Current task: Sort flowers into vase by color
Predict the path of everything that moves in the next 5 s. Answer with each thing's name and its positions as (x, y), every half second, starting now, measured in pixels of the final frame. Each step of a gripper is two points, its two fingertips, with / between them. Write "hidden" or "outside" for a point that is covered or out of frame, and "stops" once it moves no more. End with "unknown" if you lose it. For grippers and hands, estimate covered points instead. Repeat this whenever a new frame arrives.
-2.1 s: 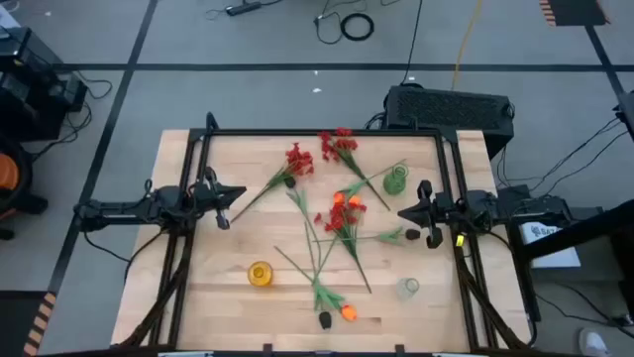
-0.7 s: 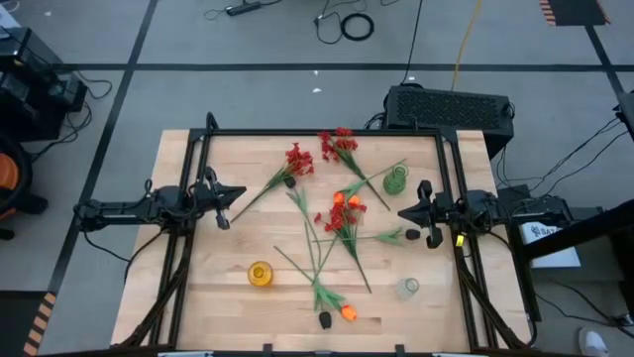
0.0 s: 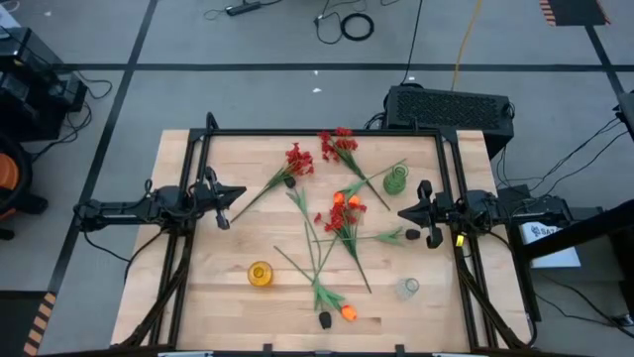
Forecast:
robot's left gripper: (247, 190)/(247, 191) (247, 190)/(247, 191) (247, 190)/(247, 191) (247, 190)/(247, 191) (247, 190)/(247, 191) (246, 189)/(247, 191) (246, 189)/(247, 191) (247, 191)/(247, 192) (249, 196)/(249, 197) (242, 184)/(243, 185) (267, 198)/(267, 199)
robot's right gripper: (398, 213)/(398, 213) (398, 213)/(398, 213) (398, 213)/(398, 213) (398, 213)/(398, 213) (398, 213)/(398, 213) (401, 207)/(401, 207) (408, 166)/(408, 166) (363, 175)/(363, 175) (353, 213)/(353, 213) (349, 220)/(349, 220) (349, 220)/(349, 220)

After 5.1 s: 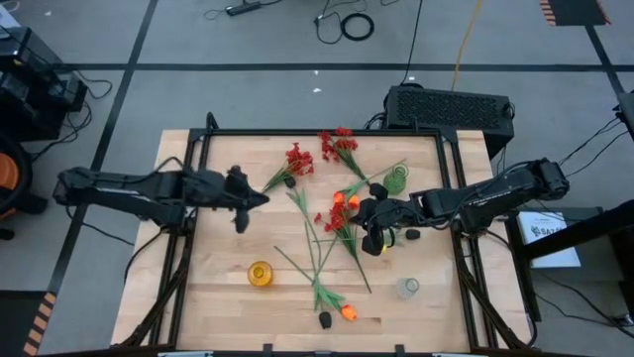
black tulip with green stem: (371, 237) (371, 237) (371, 237) (371, 237) (371, 236) (372, 227) (370, 221) stops
robot's left gripper: (269, 198)/(269, 200) (268, 193)/(272, 199) (271, 194)/(274, 201) (279, 201)/(282, 208) (286, 204)/(287, 212) (296, 215)/(295, 225) (325, 215)/(324, 235) (331, 212)/(332, 231) (329, 208)/(330, 221) (328, 211)/(329, 223) (328, 216)/(328, 217)
robot's right gripper: (349, 221)/(349, 221) (350, 233)/(350, 233) (367, 246)/(367, 237) (367, 244)/(367, 236) (370, 240)/(370, 239) (369, 228)/(369, 227) (371, 221)/(371, 221) stops

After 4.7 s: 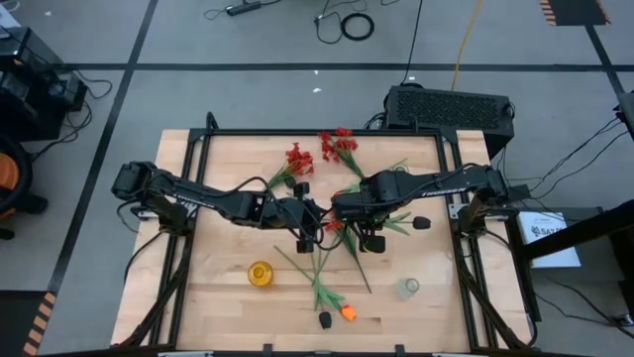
black tulip with green stem: (367, 221) (365, 220) (340, 198) (317, 181) (311, 185) (329, 213) (340, 229) (340, 227) (344, 229) stops
robot's left gripper: (328, 212)/(328, 221) (327, 218)/(327, 219) (305, 210)/(305, 211) (268, 201)/(268, 201) (285, 223)/(285, 223) (302, 243)/(302, 243) (306, 244)/(306, 244) (307, 242)/(307, 243) (306, 246)/(306, 246) (314, 247)/(314, 247) (315, 244)/(315, 250)
robot's right gripper: (367, 223)/(367, 223) (364, 223)/(365, 220) (364, 205)/(368, 186) (375, 202)/(379, 182) (331, 232)/(331, 213) (330, 241)/(328, 226) (331, 240)/(329, 229) (330, 237)/(330, 234) (331, 241)/(329, 228) (332, 239)/(331, 230) (331, 235)/(331, 235)

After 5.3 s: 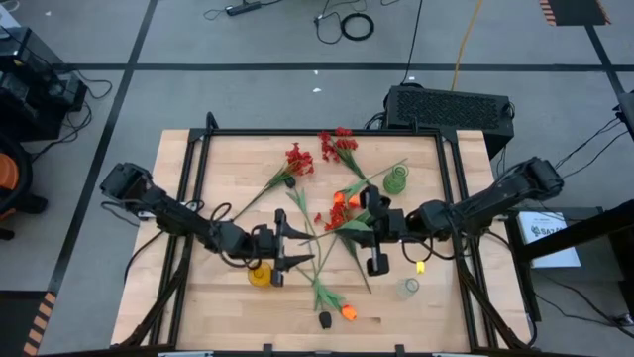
black tulip with green stem: (344, 224) (340, 229) (299, 243) (296, 245) (294, 246) (284, 248) (255, 247) (232, 243) (223, 239) (231, 246) (240, 252)
robot's left gripper: (314, 239)/(314, 258) (293, 217)/(296, 239) (300, 231)/(299, 255) (300, 236)/(299, 258) (300, 244)/(300, 251) (292, 252)/(292, 254) (254, 252)/(254, 253) (242, 244)/(241, 246) (236, 245)/(236, 246) (244, 253)/(244, 255) (252, 256)/(252, 258)
robot's right gripper: (336, 230)/(336, 230) (334, 230)/(334, 230) (304, 248)/(304, 248) (298, 250)/(298, 250) (298, 250)/(298, 250) (304, 253)/(305, 242) (323, 267)/(323, 249) stops

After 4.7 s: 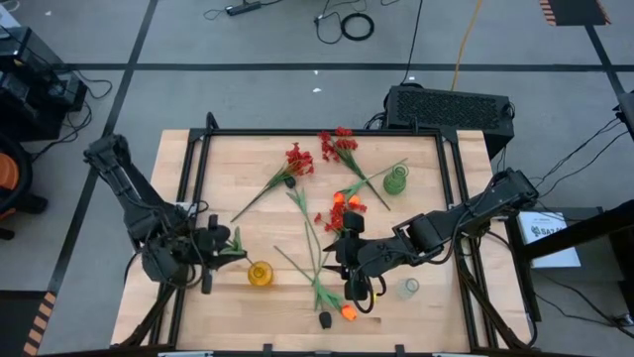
black tulip with green stem: (236, 250) (243, 253) (237, 254) (235, 255) (232, 252) (227, 261) (228, 263) (231, 254) stops
robot's left gripper: (247, 255)/(247, 256) (253, 256)/(253, 257) (245, 257)/(246, 258) (246, 257)/(247, 264) (239, 267)/(238, 281) (220, 295)/(215, 308) (214, 305)/(205, 321) (211, 257)/(207, 276) (217, 198)/(222, 213) (226, 210)/(232, 225) (225, 207)/(231, 222)
robot's right gripper: (323, 266)/(323, 251) (323, 266)/(323, 251) (323, 266)/(323, 251) (323, 266)/(323, 251) (324, 267)/(324, 253) (331, 271)/(331, 257) (339, 257)/(341, 244) (339, 257)/(341, 243) (327, 239)/(332, 226) (305, 214)/(311, 205) (305, 216)/(312, 208)

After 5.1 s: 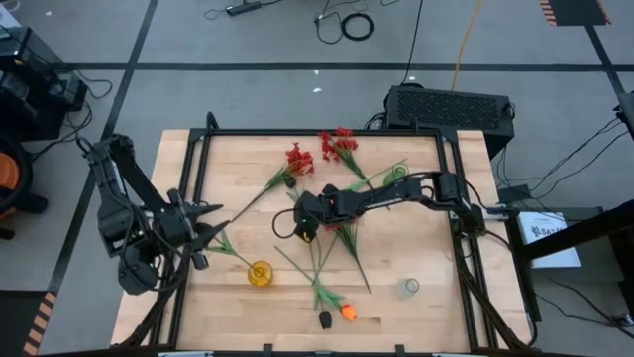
black tulip with green stem: (307, 219) (307, 218) (306, 215) (303, 212) (288, 221) (271, 233) (258, 240) (247, 244) (243, 247) (243, 251) (241, 252)
robot's left gripper: (224, 206)/(230, 221) (224, 206)/(230, 221) (224, 206)/(230, 221) (224, 209)/(231, 225) (220, 220)/(225, 237) (221, 222)/(226, 240) stops
robot's right gripper: (305, 216)/(312, 207) (304, 218)/(309, 210) (307, 214)/(307, 213) (307, 210)/(307, 210) (299, 223)/(299, 223) (264, 239)/(264, 239) (262, 233)/(262, 233) (245, 244)/(245, 244) (246, 244)/(246, 244) (243, 252)/(243, 251) (241, 261)/(244, 251)

